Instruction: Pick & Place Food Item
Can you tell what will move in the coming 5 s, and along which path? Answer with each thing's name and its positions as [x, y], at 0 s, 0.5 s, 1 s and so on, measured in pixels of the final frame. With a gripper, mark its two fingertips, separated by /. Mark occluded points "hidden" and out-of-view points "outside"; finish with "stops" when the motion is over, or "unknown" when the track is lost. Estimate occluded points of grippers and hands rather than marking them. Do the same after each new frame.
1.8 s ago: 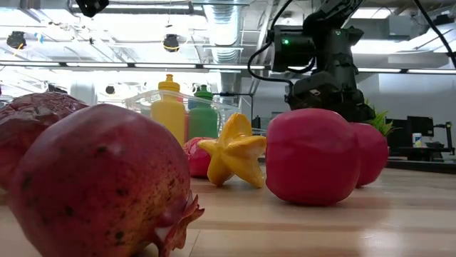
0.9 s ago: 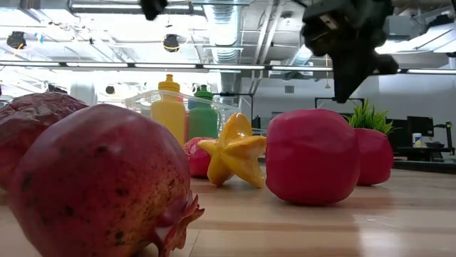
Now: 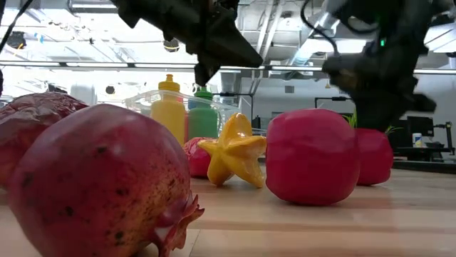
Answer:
glossy red fruit: [202, 157] [202, 157] [202, 157] [202, 157] [202, 157] [199, 157] [188, 157] [177, 156] [177, 156] hidden hidden
silver food can: hidden hidden hidden [273, 153] [266, 152] [262, 151] [259, 150] [249, 146] [249, 146] [252, 148] [242, 135]
robot's left gripper: [262, 58]/[262, 58] [246, 80]/[246, 80] [269, 114]/[269, 114] [260, 131]/[260, 131] [254, 147]/[254, 147] [233, 167]/[233, 167] [212, 180]/[212, 180] [214, 178]/[214, 178] [214, 177]/[214, 177] [193, 148]/[193, 148] [199, 63]/[199, 63]
robot's right gripper: [360, 149]/[360, 149] [318, 147]/[318, 147] [332, 153]/[332, 153] [302, 157]/[302, 157] [303, 157]/[303, 157] [313, 161]/[314, 161] [314, 139]/[314, 139] [288, 123]/[293, 126] [254, 93]/[267, 109] [242, 129]/[256, 136] [239, 129]/[245, 131]

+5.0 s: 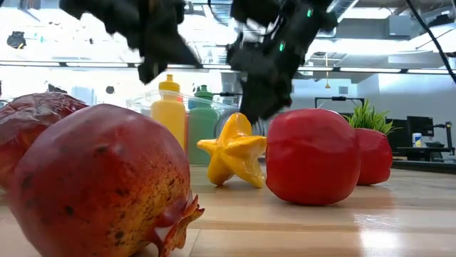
silver food can: [242, 135] [355, 33] hidden hidden hidden hidden hidden hidden hidden hidden hidden
robot's left gripper: [199, 63]/[199, 63] outside outside outside outside [171, 3]/[171, 3] [171, 3]/[171, 3] [170, 3]/[170, 3] [169, 2]/[169, 2] [123, 59]/[123, 59] [109, 110]/[88, 98]
robot's right gripper: [239, 129]/[245, 131] [357, 19]/[358, 36] outside outside outside outside outside outside outside outside outside/[455, 24]

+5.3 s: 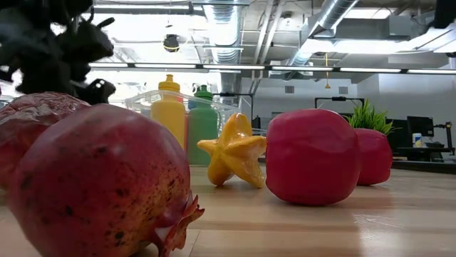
robot's left gripper: [115, 128]/[91, 124] [117, 162]/[101, 166] [115, 165]/[114, 165] [124, 149]/[124, 149] [131, 124]/[131, 124] [132, 116]/[132, 116] [135, 112]/[135, 112] [135, 112]/[135, 112] [139, 109]/[139, 109] [136, 112]/[136, 112] [115, 132]/[111, 131]
robot's right gripper: outside/[439, 29] outside/[426, 31] outside/[425, 31] [408, 0]/[413, 33] outside/[345, 30] outside/[247, 17] [148, 52]/[163, 64] [122, 103]/[140, 107] [137, 120]/[150, 119] [155, 130]/[156, 130] [163, 104]/[164, 104]

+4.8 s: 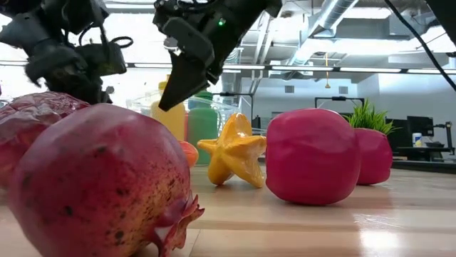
food can with copper end: hidden hidden hidden hidden hidden hidden [145, 138] [146, 135] [147, 131] [155, 126] [185, 97]
robot's left gripper: [113, 137]/[113, 137] [122, 142]/[100, 144] [124, 163]/[118, 165] [127, 157]/[127, 157] [131, 136]/[131, 136] [133, 131]/[133, 131] [142, 117]/[142, 117] [147, 104]/[147, 104] [148, 103]/[148, 103] [153, 99]/[153, 99] [154, 51]/[154, 51]
robot's right gripper: [164, 107]/[165, 107] [164, 106]/[165, 106] [165, 107]/[166, 107] [173, 113]/[174, 113] [160, 104]/[165, 106] [149, 96]/[156, 98] [149, 97]/[157, 99] [151, 98]/[158, 100] [150, 105]/[157, 107] [150, 122]/[155, 119] [181, 88]/[185, 88]

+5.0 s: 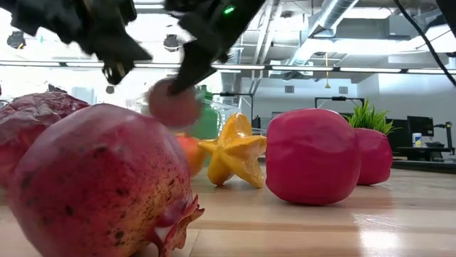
food can with copper end: [173, 104] [343, 4] hidden hidden hidden hidden hidden hidden hidden hidden hidden
robot's left gripper: [154, 60]/[154, 60] outside outside [148, 7]/[148, 7] [148, 7]/[148, 7] stops
robot's right gripper: [173, 91]/[178, 90] outside outside outside outside outside outside outside outside outside outside

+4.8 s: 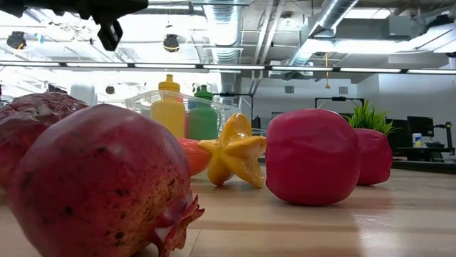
robot's left gripper: [148, 3]/[148, 3] [128, 10]/[128, 9] [96, 84]/[100, 82] [76, 98]/[96, 98] [53, 125]/[82, 129] [51, 152]/[76, 155] [61, 155]/[64, 155] [57, 132]/[58, 132] [67, 82]/[67, 82] [68, 26]/[66, 21] [21, 52]/outside

